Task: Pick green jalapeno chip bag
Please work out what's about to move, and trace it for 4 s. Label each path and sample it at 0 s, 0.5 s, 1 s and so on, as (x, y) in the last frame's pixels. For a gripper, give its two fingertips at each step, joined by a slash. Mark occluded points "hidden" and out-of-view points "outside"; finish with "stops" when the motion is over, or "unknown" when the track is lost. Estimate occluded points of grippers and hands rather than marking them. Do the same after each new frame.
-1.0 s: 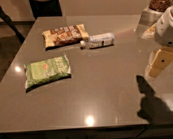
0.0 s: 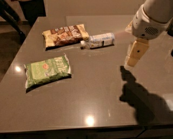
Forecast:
green jalapeno chip bag: (48, 71) (48, 71) (48, 71) (48, 71) (48, 71) (47, 71) (45, 71) (48, 71) (51, 62)
robot gripper: (128, 68)/(126, 30) (111, 64)/(112, 29) (92, 65)/(94, 31) (76, 69)/(80, 36) (67, 75)/(72, 42) (60, 79)/(65, 52) (58, 78)/(61, 67) (61, 74)/(63, 68) (64, 62)/(66, 58)

